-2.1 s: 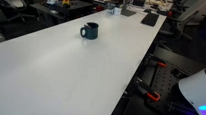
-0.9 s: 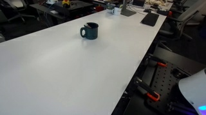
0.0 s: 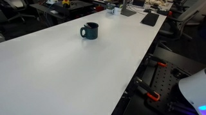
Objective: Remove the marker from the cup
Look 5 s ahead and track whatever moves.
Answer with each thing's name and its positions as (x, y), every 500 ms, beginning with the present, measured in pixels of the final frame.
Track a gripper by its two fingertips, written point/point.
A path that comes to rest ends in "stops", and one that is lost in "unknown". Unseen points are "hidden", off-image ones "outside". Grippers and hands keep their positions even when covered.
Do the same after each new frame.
gripper: outside outside/(122, 1) (118, 3)/(116, 7) (106, 5)/(105, 12) (95, 6)/(96, 11) (96, 7)/(96, 12) (94, 11)/(95, 16) (91, 16)/(91, 21) (89, 18)/(89, 23) (87, 19)/(88, 23) (86, 20)/(86, 24)

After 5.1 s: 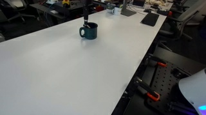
orange-capped marker: (90, 30) (90, 30) (91, 29) (91, 28) (91, 27) (92, 25) (90, 19) (86, 18) (81, 18) (78, 22) (77, 28)
gripper: (86, 20)/(86, 24) (86, 20)/(86, 24) (85, 22)/(86, 25) (85, 23)/(85, 24) (85, 23)/(85, 24) (87, 19)/(87, 20) (85, 13)/(85, 14) (81, 10)/(81, 11) (75, 10)/(75, 11) (69, 15)/(69, 16) (67, 23)/(67, 23)

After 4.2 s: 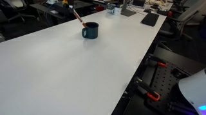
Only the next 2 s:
orange-capped marker: (79, 18) (78, 24) (77, 31) (78, 38) (79, 42)
gripper: (72, 12)/(72, 13) (68, 18)/(68, 18) (68, 27)/(68, 27) (70, 33)/(70, 33) (70, 33)/(72, 33)

